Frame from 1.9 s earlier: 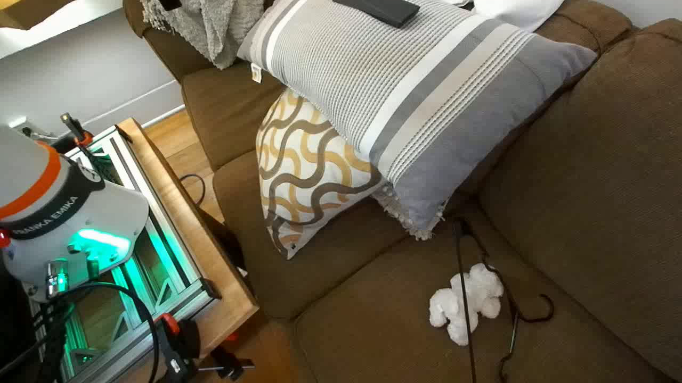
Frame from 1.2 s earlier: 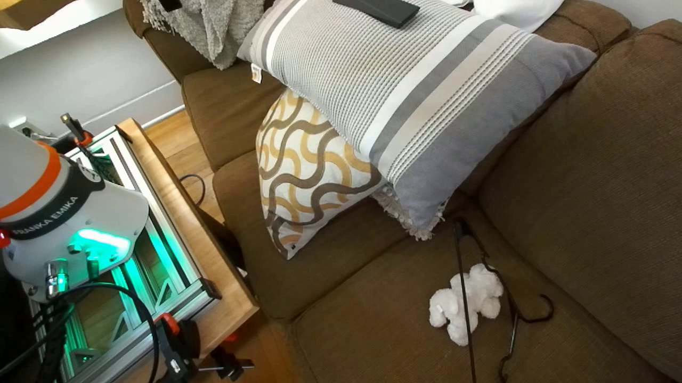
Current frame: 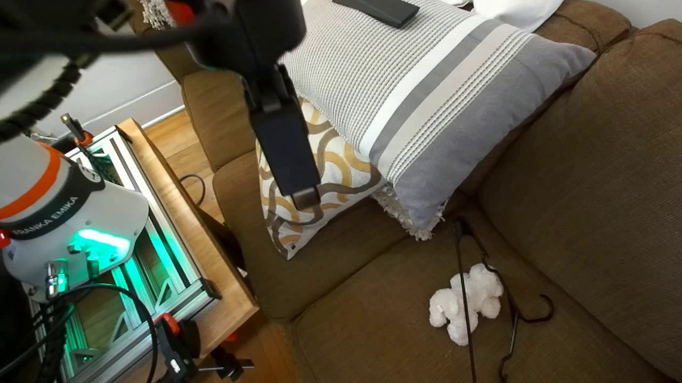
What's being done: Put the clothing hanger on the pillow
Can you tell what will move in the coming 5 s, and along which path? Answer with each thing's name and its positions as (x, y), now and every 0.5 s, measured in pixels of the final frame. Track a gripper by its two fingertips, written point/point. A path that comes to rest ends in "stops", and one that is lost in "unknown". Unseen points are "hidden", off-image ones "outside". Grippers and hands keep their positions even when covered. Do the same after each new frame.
gripper: (311, 204)/(292, 149) (341, 235)/(317, 177) (384, 316)/(331, 260) (398, 371)/(342, 319) (419, 377)/(361, 324) (498, 350)/(432, 312) (514, 333)/(451, 300) (513, 332)/(450, 299) (526, 365)/(461, 337) (512, 368)/(455, 354) (504, 354)/(455, 356)

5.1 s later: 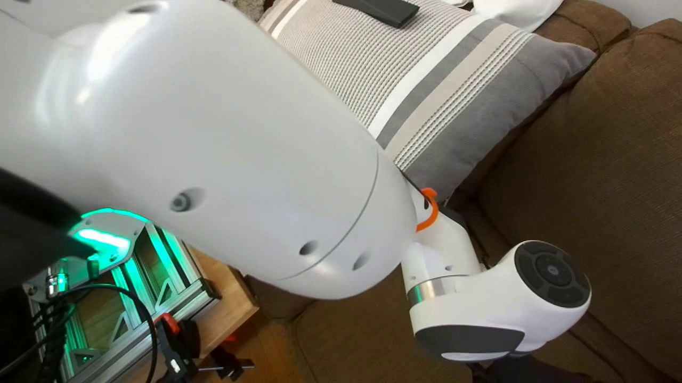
black clothing hanger: (493, 306) (493, 306) (496, 308) (499, 311) (507, 325) (514, 339) (505, 345) (476, 341) (522, 357) (579, 317) (554, 195)
gripper: (499, 351)/(453, 355) (485, 348)/(458, 349) (471, 345)/(467, 345) (475, 347)/(471, 348) (535, 354)/(531, 355) (540, 355)/(535, 356) (465, 367)/(461, 366) (420, 344)/(417, 342) outside/(441, 381) (502, 337)/(499, 333) (481, 222)/(477, 223)

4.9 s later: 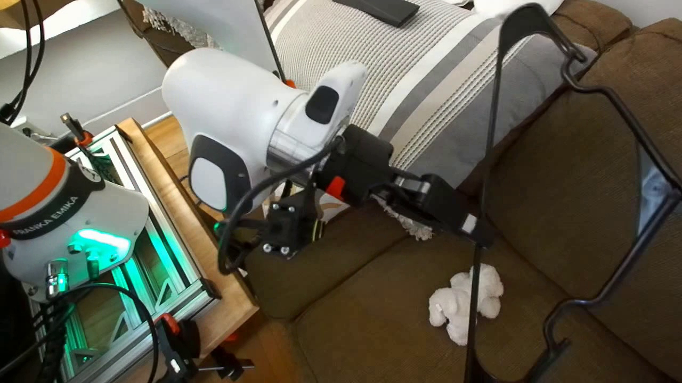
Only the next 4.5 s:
black clothing hanger: (556, 206) (549, 164) (542, 121) (535, 75) hidden hidden hidden hidden (497, 10) (482, 21)
gripper: (490, 238)/(487, 238) (483, 148)/(478, 152) (466, 120)/(461, 126) (467, 109)/(461, 115) (430, 11)/(426, 21) outside outside outside (458, 2)/(454, 8) (449, 37)/(445, 42)

